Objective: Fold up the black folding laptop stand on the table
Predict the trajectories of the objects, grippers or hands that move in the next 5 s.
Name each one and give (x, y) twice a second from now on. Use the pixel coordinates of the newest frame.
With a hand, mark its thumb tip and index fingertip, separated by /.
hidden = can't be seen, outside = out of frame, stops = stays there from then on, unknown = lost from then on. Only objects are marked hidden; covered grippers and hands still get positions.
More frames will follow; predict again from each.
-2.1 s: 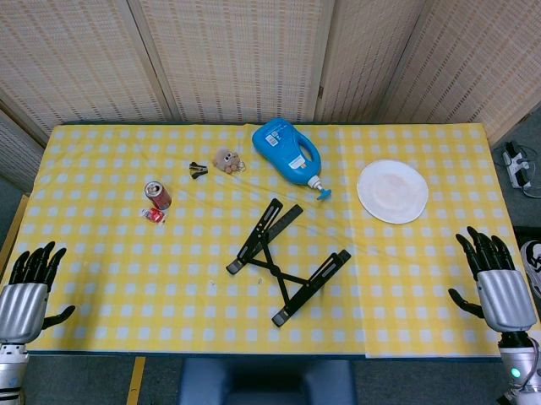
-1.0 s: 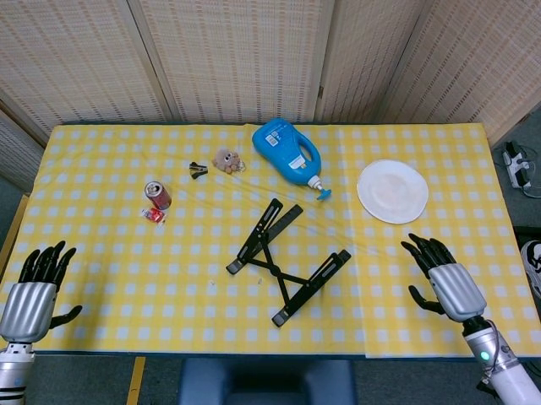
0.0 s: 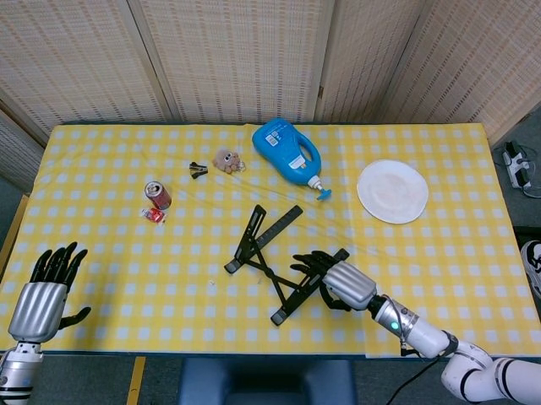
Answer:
left robot hand: (90, 308)/(87, 250) (91, 312)/(88, 254) (93, 315)/(90, 256) (96, 315)/(93, 257) (96, 317)/(92, 259) (96, 318)/(94, 260) (97, 320)/(94, 262) (100, 318)/(98, 261) (127, 299)/(128, 246) (174, 264)/(182, 230) (207, 259)/(216, 236)
right robot hand: (322, 285)/(290, 267) (302, 306)/(269, 288) (304, 313)/(270, 293) (320, 312)/(287, 290) (323, 317)/(290, 296) (326, 316)/(294, 295) (321, 323)/(294, 308) (319, 326)/(292, 312) (329, 315)/(300, 296) (341, 304)/(309, 278) (343, 300)/(311, 272)

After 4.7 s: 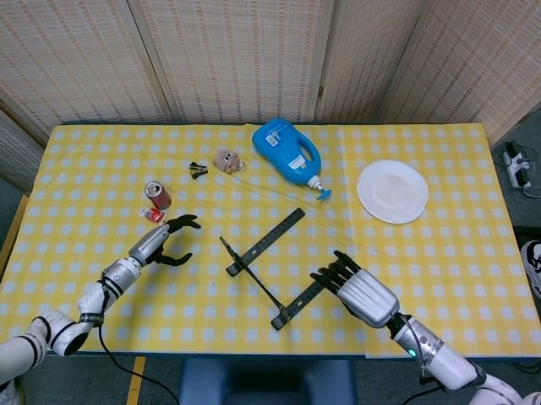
black folding laptop stand: (283, 270) (283, 270) (283, 270) (283, 270) (282, 270) (280, 270) (277, 270) (263, 271) (254, 273) stops
left robot hand: (192, 254)/(201, 227) (217, 262)/(225, 241) (233, 266)/(240, 252) (234, 266)/(239, 256) (233, 266)/(236, 258) (231, 264)/(234, 257) (229, 267)/(231, 259) (215, 274)/(216, 266) (204, 285)/(211, 267) (189, 283)/(197, 243) (180, 276)/(187, 235)
right robot hand: (342, 302)/(310, 275) (344, 298)/(312, 270) (345, 295)/(313, 267) (345, 295)/(313, 267) (345, 295)/(314, 268) (345, 295)/(314, 268) (344, 297)/(313, 270) (337, 304)/(307, 280) (323, 334)/(288, 294) (287, 341)/(258, 291) (290, 308)/(273, 252)

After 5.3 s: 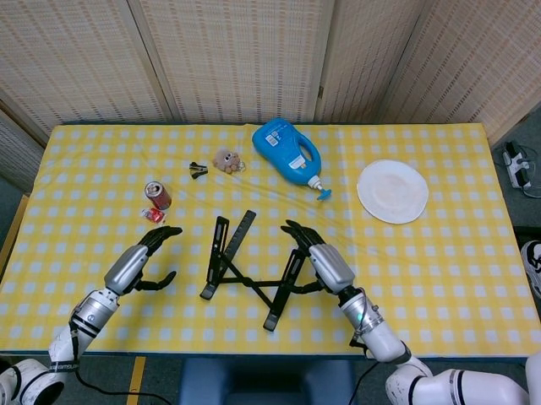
black folding laptop stand: (255, 272) (257, 270) (257, 270) (258, 271) (263, 273) (275, 278) (275, 278) (276, 278) (277, 278) (277, 279) (274, 283)
left robot hand: (175, 272)/(182, 230) (175, 262)/(187, 223) (189, 259)/(209, 220) (205, 268)/(227, 227) (217, 279)/(240, 237) (231, 284)/(255, 241) (234, 267)/(257, 224) (238, 268)/(263, 225) (239, 269)/(263, 226) (242, 271)/(265, 227) (248, 276)/(270, 230)
right robot hand: (291, 289)/(281, 228) (323, 273)/(324, 212) (319, 299)/(302, 244) (320, 304)/(300, 253) (325, 300)/(306, 248) (332, 292)/(313, 247) (332, 287)/(320, 268) (319, 275)/(326, 272) (305, 276)/(314, 272) (293, 281)/(303, 275) (279, 286)/(289, 281)

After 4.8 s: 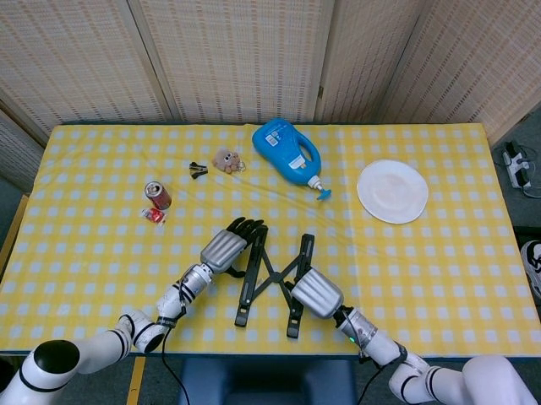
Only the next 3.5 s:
black folding laptop stand: (276, 281) (272, 285) (268, 286) (268, 286) (268, 286) (266, 284) (265, 281) (260, 280)
left robot hand: (245, 274)/(267, 228) (251, 278)/(273, 233) (242, 270)/(262, 222) (226, 262)/(242, 213) (220, 260)/(233, 210) (215, 259)/(227, 208) (214, 257)/(225, 206) (198, 249)/(204, 195)
right robot hand: (286, 284)/(296, 279) (270, 288)/(279, 283) (255, 292)/(265, 286) (255, 297)/(244, 288) (263, 302)/(239, 285) (268, 304)/(241, 283) (265, 302)/(241, 281) (272, 277)/(249, 254)

